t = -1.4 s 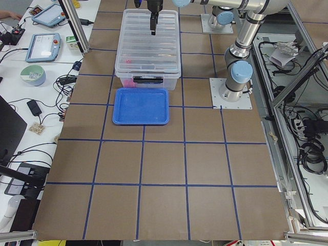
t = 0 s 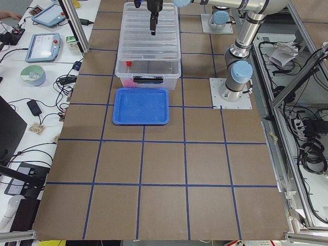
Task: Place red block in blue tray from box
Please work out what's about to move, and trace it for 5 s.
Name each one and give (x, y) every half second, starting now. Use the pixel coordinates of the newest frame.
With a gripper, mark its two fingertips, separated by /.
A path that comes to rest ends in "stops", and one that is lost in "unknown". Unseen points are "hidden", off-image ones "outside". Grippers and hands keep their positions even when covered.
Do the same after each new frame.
clear plastic box lid: (150, 31) (150, 28) (151, 24) (151, 22) stops
robot's left gripper: (153, 35)/(155, 25) (153, 35)/(155, 25) (153, 35)/(155, 25) (154, 36)/(156, 25) (152, 41)/(154, 30) (148, 55)/(151, 45) (151, 67)/(153, 57) (153, 73)/(154, 63) (157, 79)/(158, 69) (159, 79)/(159, 69) (159, 82)/(160, 72)
robot's right gripper: (154, 6)/outside (154, 3)/outside (155, 1)/outside outside outside outside outside outside stops

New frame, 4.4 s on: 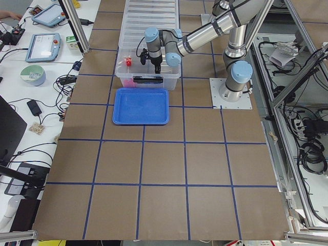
clear plastic box lid: (151, 22) (151, 22) (151, 22) (151, 22) (151, 22) (151, 22) (151, 22) (151, 22) (151, 22) (150, 29) (150, 36)
red block: hidden hidden hidden hidden (150, 71) (145, 81) (144, 96) (144, 102) (144, 108) stops
robot's left gripper: (159, 79)/(159, 69) (159, 81)/(160, 71) (160, 83)/(160, 74) (157, 79)/(157, 75) (149, 63)/(149, 59) (143, 73)/(143, 68) (145, 104)/(146, 99) (146, 109)/(147, 104) (143, 111)/(145, 103) (142, 103)/(144, 90) (143, 70)/(146, 58)
robot's right gripper: outside outside outside outside outside outside outside outside outside (154, 3)/outside (154, 9)/(153, 2)

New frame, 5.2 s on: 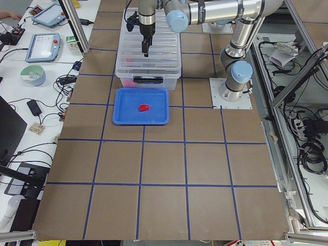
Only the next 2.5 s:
robot's left gripper: (147, 57)/(150, 46) (152, 43)/(155, 33) (154, 39)/(157, 30) stops
robot's right gripper: (154, 10)/(153, 3) (151, 4)/outside outside outside stops

